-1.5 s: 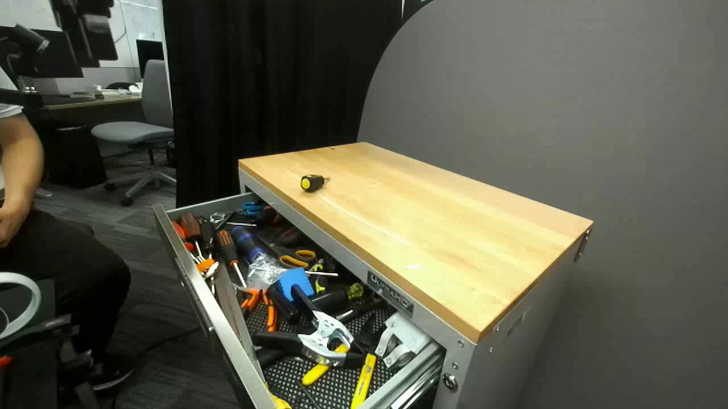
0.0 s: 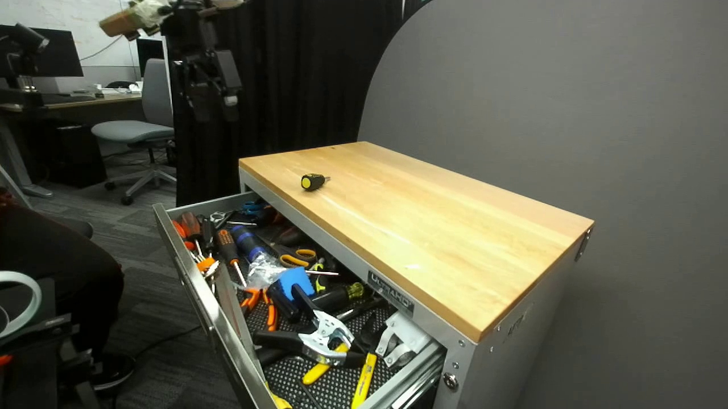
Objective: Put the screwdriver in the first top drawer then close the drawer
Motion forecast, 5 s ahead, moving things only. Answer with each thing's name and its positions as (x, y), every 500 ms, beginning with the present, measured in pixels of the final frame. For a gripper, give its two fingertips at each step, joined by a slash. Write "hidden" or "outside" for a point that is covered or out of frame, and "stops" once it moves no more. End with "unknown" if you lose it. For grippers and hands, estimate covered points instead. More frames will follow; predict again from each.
stubby black and yellow screwdriver: (314, 182) (314, 182) (314, 182) (314, 182) (314, 182) (308, 181) (295, 178) (282, 176) (261, 186) (232, 208) (204, 229)
gripper: (234, 120)/(207, 122) (299, 148)/(271, 146) (312, 159)/(285, 157) (323, 161)/(296, 162) (329, 172)/(301, 172) (327, 181)/(306, 181) (323, 182)/(312, 182) (311, 173)/(301, 173) (244, 190)/(233, 189) (213, 210)/(204, 209) (218, 213)/(204, 211)

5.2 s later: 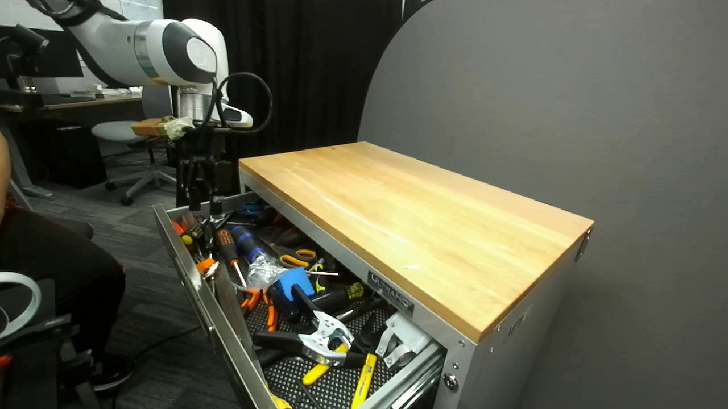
stubby black and yellow screwdriver: (192, 237) (193, 239) (194, 240) (199, 240) (212, 237) (223, 235) hidden hidden hidden hidden hidden
wide metal tool drawer: (289, 302) (289, 302) (289, 302) (292, 302) (303, 300) (314, 298) (325, 293) (336, 288) (342, 286) stops
gripper: (217, 215)/(198, 211) (187, 236)/(153, 223) (144, 261)/(123, 252) (144, 262)/(144, 262) (168, 256)/(167, 256) (203, 245)/(203, 244) (230, 228)/(230, 228) (243, 224)/(243, 224) (255, 215)/(254, 215) (253, 201)/(245, 202) (222, 142)/(198, 145)

